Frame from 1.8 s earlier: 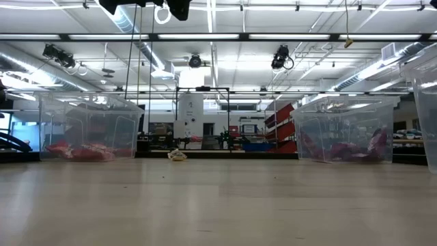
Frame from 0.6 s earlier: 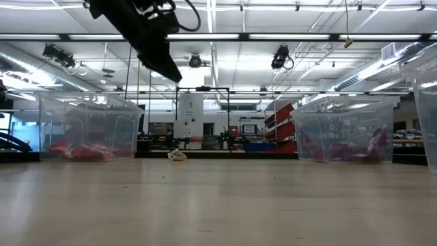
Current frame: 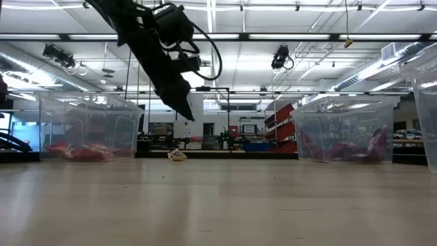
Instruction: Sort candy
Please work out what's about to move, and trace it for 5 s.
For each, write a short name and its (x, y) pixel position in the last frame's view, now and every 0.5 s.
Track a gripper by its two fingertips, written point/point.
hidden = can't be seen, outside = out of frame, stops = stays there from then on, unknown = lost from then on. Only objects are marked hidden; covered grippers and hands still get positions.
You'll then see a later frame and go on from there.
gold-wrapped candy: (178, 155) (178, 155) (178, 155) (178, 155) (178, 155) (178, 155) (181, 155) (184, 156) stops
robot's left gripper: (187, 113)/(190, 118) (177, 134)/(182, 141) (173, 137)/(179, 143) (174, 139)/(180, 144) (171, 139)/(179, 145) (173, 143)/(182, 147) (168, 162)/(178, 168) (170, 164)/(176, 167) (174, 165)/(175, 166) (179, 143)/(179, 143) (184, 142)/(188, 144)

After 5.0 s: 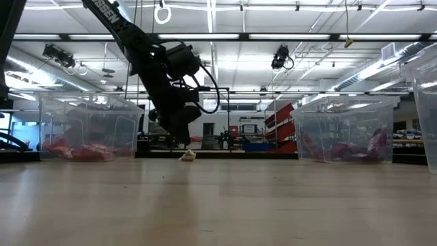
gold-wrapped candy: (188, 156) (188, 156) (188, 156) (190, 156) (196, 151) (213, 126) (230, 77) (229, 59) (228, 60) (237, 40) (235, 38)
robot's left gripper: (184, 142)/(188, 144) (182, 146)/(188, 148) (179, 160)/(185, 162) (182, 160)/(187, 162) (185, 161)/(186, 161) (203, 142)/(203, 142) (232, 80)/(232, 80) (218, 70)/(218, 70) (215, 73)/(215, 73) (227, 49)/(227, 49) (223, 43)/(223, 43)
robot's right gripper: outside outside outside outside outside outside outside outside (246, 28)/(246, 27) (241, 28)/(240, 28) (240, 29)/(239, 29)

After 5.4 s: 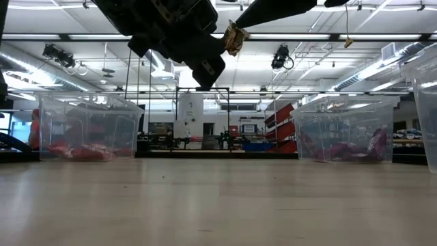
gold-wrapped candy: (235, 38) (231, 45) (238, 33) (239, 27) (242, 22) (296, 10) (389, 101) (428, 166) stops
robot's left gripper: (222, 48)/(222, 48) (219, 58)/(219, 58) (228, 41)/(228, 41) (226, 33)/(226, 33) (230, 48)/(226, 41) (223, 78)/(218, 69) (232, 69)/(227, 59) (233, 68)/(228, 59) (251, 54)/(247, 46) (282, 59)/(279, 52) (308, 73)/(311, 67)
robot's right gripper: (241, 26)/(241, 26) (247, 17)/(247, 17) (238, 17)/(236, 18) (238, 18)/(237, 18) (237, 16)/(237, 16) outside outside outside (410, 11)/(410, 11) (369, 14)/(369, 14) outside

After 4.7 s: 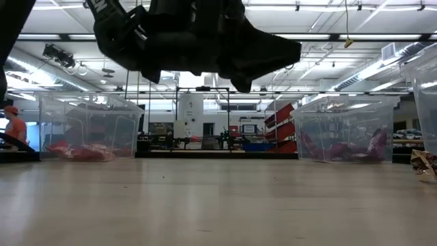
robot's left gripper: (298, 55)/(298, 47) (336, 70)/(341, 64) (374, 101)/(385, 96) (389, 125)/(405, 121) (400, 131)/(424, 124) (391, 147)/(414, 142) (396, 149)/(420, 144) (412, 149)/outside (410, 153)/outside (409, 154)/(431, 148) (418, 159)/(420, 158)

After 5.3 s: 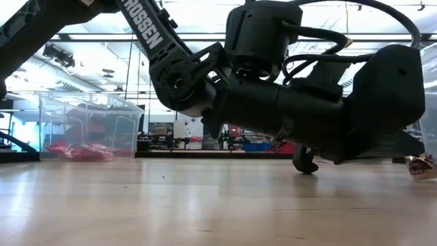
gold-wrapped candy: (423, 165) (430, 94) (429, 81) (418, 164) hidden hidden hidden hidden hidden hidden hidden
robot's left gripper: (425, 154)/(425, 154) outside outside outside (431, 40)/(431, 40) outside outside outside outside outside outside

